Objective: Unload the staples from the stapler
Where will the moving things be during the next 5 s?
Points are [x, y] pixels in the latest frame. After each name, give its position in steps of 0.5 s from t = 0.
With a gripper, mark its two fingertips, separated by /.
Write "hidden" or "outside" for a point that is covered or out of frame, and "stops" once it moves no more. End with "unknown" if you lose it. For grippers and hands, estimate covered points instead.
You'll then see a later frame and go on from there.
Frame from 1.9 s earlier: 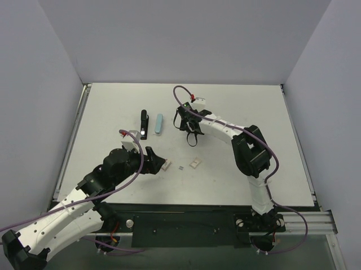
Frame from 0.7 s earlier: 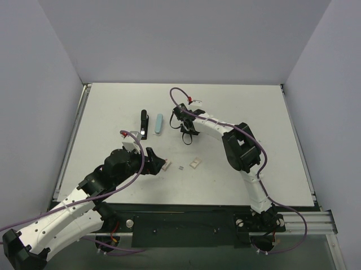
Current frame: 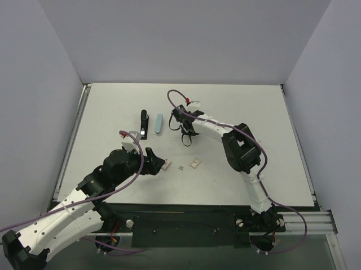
robot's left gripper: [148, 158]/[164, 160] [146, 159]/[162, 162] [140, 159]/[156, 162] [138, 161]/[154, 164] [137, 162]/[154, 165] stops
robot's right gripper: [190, 133]/[192, 133] [197, 140]/[199, 140] [197, 157]/[199, 156] [193, 160]/[195, 159] [194, 162]/[196, 161] [194, 162]/[196, 161] [194, 163]/[196, 162] [193, 163]/[196, 162] [189, 162]/[193, 159] [179, 170]/[185, 164] [177, 173]/[181, 166]

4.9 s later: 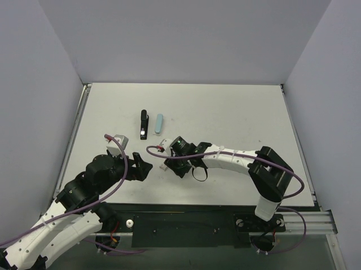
robot's right gripper: [177, 173]/[182, 167] [177, 170]/[181, 164] [178, 170]/[182, 165] [178, 170]/[181, 166] [179, 168]/[181, 167] [181, 164]/[182, 163] [190, 158]/[192, 156] [193, 161]/[195, 160] [194, 159]/[196, 158] stops

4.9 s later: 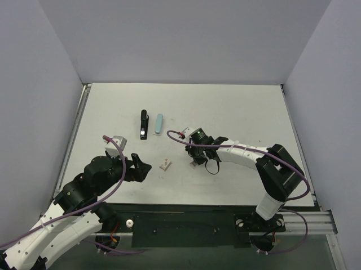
white staple box sleeve with red mark: [165, 165] [165, 165] [165, 165] [165, 165] [165, 165] [165, 165] [165, 165] [165, 165] [166, 166] [169, 172] [173, 177]
robot's left gripper: [133, 162]/[150, 166] [133, 162]/[150, 166] [135, 163]/[152, 166] [141, 170]/[156, 171] [153, 172]/[153, 172] [156, 176]/[156, 176] [155, 178]/[155, 178] [154, 176]/[156, 176] [152, 176]/[155, 176] stops
robot's right gripper: [196, 161]/[197, 159] [195, 161]/[198, 159] [195, 157]/[198, 154] [195, 155]/[199, 153] [176, 148]/[177, 148] [162, 152]/[163, 151] [157, 157]/[158, 156] [159, 159]/[161, 158] [161, 162]/[163, 160] [163, 168]/[166, 167] [169, 172]/[172, 170]

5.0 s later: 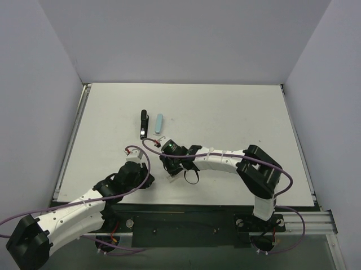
small open staple box tray: hidden [195, 163] [195, 163] [195, 163] [195, 162] [195, 162] [193, 165] [191, 168] [187, 169] stops
small grey strip of staples: hidden [195, 163] [195, 163] [194, 163] [194, 162] [195, 162] [193, 165] [191, 168] [187, 169] [186, 169] hidden
robot's left gripper: [151, 178]/[153, 178] [152, 181]/[155, 181] [153, 182]/[159, 182] [154, 182]/[159, 182] [154, 182]/[160, 182] [154, 182]/[160, 182] [154, 182]/[160, 182] [156, 183]/[162, 184] [160, 181]/[165, 181] [162, 181]/[162, 181] [164, 180]/[164, 180]
robot's right gripper: [169, 172]/[172, 170] [191, 150]/[195, 148] [200, 150]/[205, 149] [200, 156]/[203, 155] [199, 159]/[202, 158] [199, 159]/[200, 159] [197, 161]/[198, 161] [195, 165]/[196, 165] [191, 163]/[192, 163] stops

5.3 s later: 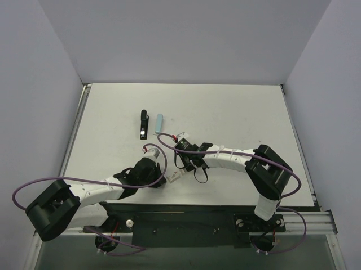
robot's right gripper: [189, 166]/[190, 166] [187, 166]/[188, 166] [186, 167]/[187, 167] [185, 169]/[186, 168] [185, 170]/[186, 170] [184, 173]/[185, 173] [184, 174]/[185, 174] [184, 174]/[185, 174] [183, 176]/[184, 176] stops

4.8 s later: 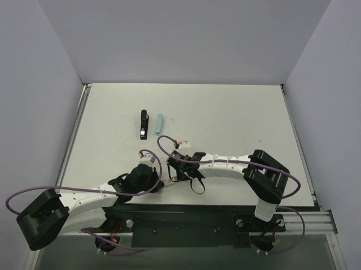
robot's left gripper: [163, 184]/[163, 184] [163, 184]/[163, 184] [160, 184]/[160, 184] [161, 183]/[161, 183] [163, 181]/[163, 181] [164, 181]/[164, 181] [164, 180]/[164, 180] [166, 180]/[166, 180] [166, 179]/[166, 179] [163, 179]/[163, 179] [151, 168]/[161, 170]
robot's right gripper: [182, 177]/[183, 177] [181, 177]/[182, 177] [182, 175]/[185, 174] [186, 177]/[195, 175] [179, 177]/[190, 177] [175, 178]/[185, 178] [172, 179]/[182, 179] [168, 178]/[178, 178] [168, 177]/[178, 178] [176, 175]/[188, 175] [197, 161]/[216, 161]

